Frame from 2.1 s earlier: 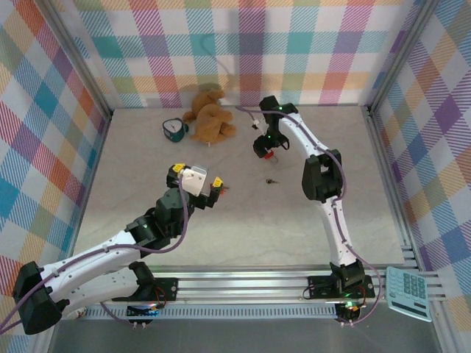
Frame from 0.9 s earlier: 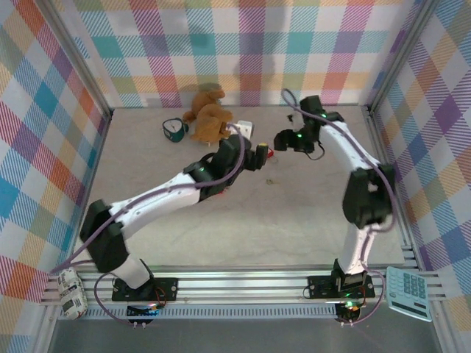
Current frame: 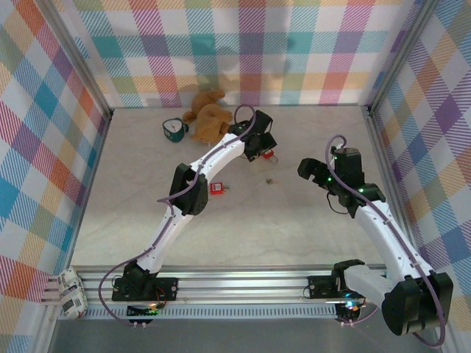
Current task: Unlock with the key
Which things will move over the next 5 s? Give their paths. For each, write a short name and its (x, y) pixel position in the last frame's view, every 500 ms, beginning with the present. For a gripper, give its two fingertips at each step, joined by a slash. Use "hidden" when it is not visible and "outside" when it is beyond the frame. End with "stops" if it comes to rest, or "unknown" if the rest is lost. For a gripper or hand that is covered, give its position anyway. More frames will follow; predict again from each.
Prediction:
red padlock: (270, 156) (270, 156) (270, 156) (270, 156) (270, 156) hidden hidden hidden (246, 178) stops
robot's left gripper: (257, 155)/(271, 146) (261, 158)/(270, 150) (260, 160)/(268, 153) (259, 163)/(269, 158) (286, 152)/(297, 150) (276, 155)/(287, 153) (271, 163)/(281, 161) (255, 173)/(264, 171) (248, 191)/(255, 192) (235, 192)/(247, 196) (184, 193)/(205, 191)
robot's right gripper: (304, 166)/(326, 176) (305, 165)/(327, 175) (309, 163)/(331, 173) (310, 161)/(332, 171) (311, 161)/(333, 172) (313, 161)/(335, 172) (314, 160)/(335, 172) (315, 160)/(336, 171) (310, 164)/(331, 175) (304, 171)/(322, 181) (255, 163)/(276, 162)

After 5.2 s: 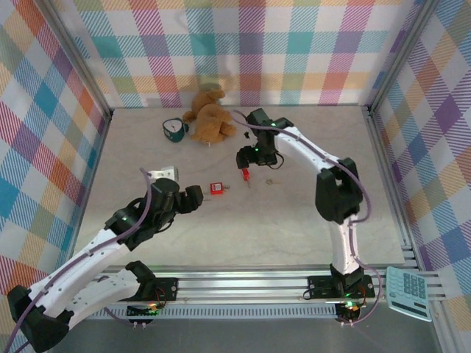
red padlock: (247, 176) (247, 178) (247, 179) (247, 202) (245, 205) (245, 206) (238, 206) stops
robot's left gripper: (177, 193)/(197, 190) (170, 196)/(190, 193) (169, 197)/(190, 193) (177, 198)/(196, 195) (181, 199)/(199, 195) (181, 199)/(199, 195) (180, 199)/(198, 195) (181, 201)/(198, 196) (181, 204)/(197, 198) stops
robot's right gripper: (244, 166)/(262, 164) (241, 172)/(253, 171) (246, 175)/(248, 175) (248, 199)/(250, 200) (248, 202)/(255, 205) (246, 202)/(259, 204) (239, 191)/(252, 193) (277, 170)/(283, 171) (270, 179)/(274, 179) (269, 184)/(274, 184) (270, 183)/(271, 183)

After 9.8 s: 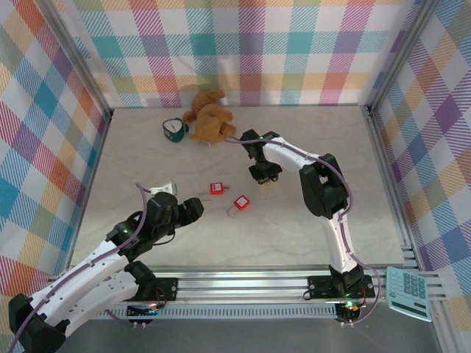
robot's left gripper: (185, 209)/(200, 204) (184, 209)/(199, 204) (184, 210)/(199, 204) (184, 210)/(199, 204) (185, 210)/(199, 204) (184, 210)/(199, 204) (184, 210)/(199, 205) (187, 210)/(202, 205) (194, 207)/(208, 203) (226, 198)/(241, 208) (243, 186)/(254, 200)
robot's right gripper: (265, 181)/(269, 179) (266, 181)/(269, 180) (266, 181)/(266, 181) (254, 183)/(258, 182) (256, 185)/(263, 182) (257, 187)/(263, 183) (259, 184)/(260, 184) (259, 182)/(259, 182) (257, 179)/(258, 179) (256, 174)/(256, 173) (257, 173)/(257, 173)

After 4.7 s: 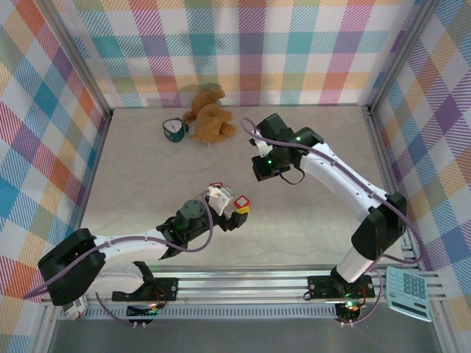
robot's left gripper: (233, 192)/(248, 207) (248, 181)/(258, 194) (254, 182)/(260, 189) (257, 182)/(260, 185) (256, 181)/(256, 181) (256, 183)/(256, 183) (255, 183)/(255, 183) (243, 180)/(243, 181) (248, 181)/(248, 181) (252, 183)/(252, 183) (251, 185)/(251, 185)
robot's right gripper: (258, 174)/(258, 174) (256, 175)/(256, 175) (254, 179)/(254, 179) (251, 181)/(251, 181) (252, 178)/(253, 178) (256, 178)/(256, 178) (258, 177)/(262, 177) (261, 166)/(275, 159) (252, 174)/(259, 168) (249, 178)/(253, 173) (255, 172)/(264, 166)

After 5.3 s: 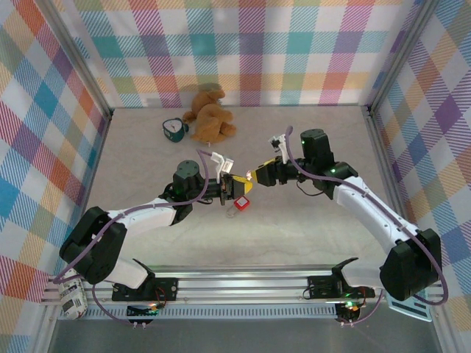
small metal key: (249, 176) (249, 176) (249, 176) (255, 178) (266, 182) (276, 185) (285, 189) (294, 193) (302, 196) (301, 199) (301, 201)
robot's left gripper: (252, 185)/(252, 185) (252, 186)/(252, 186) (252, 186)/(252, 186) (251, 183)/(253, 187) (211, 165)/(220, 171) (202, 172)/(216, 176) (228, 183)/(241, 192) (237, 194)/(248, 205) (238, 200)/(250, 210) (237, 204)/(246, 211) (238, 204)/(245, 211)
robot's right gripper: (252, 175)/(259, 169) (249, 177)/(253, 173) (246, 176)/(247, 174) (247, 176)/(247, 175) (254, 166)/(255, 166) (274, 178)/(274, 178) (296, 178)/(297, 178) (306, 188)/(306, 188) (305, 189)/(306, 189) (304, 191)/(305, 191) (305, 193)/(305, 193)

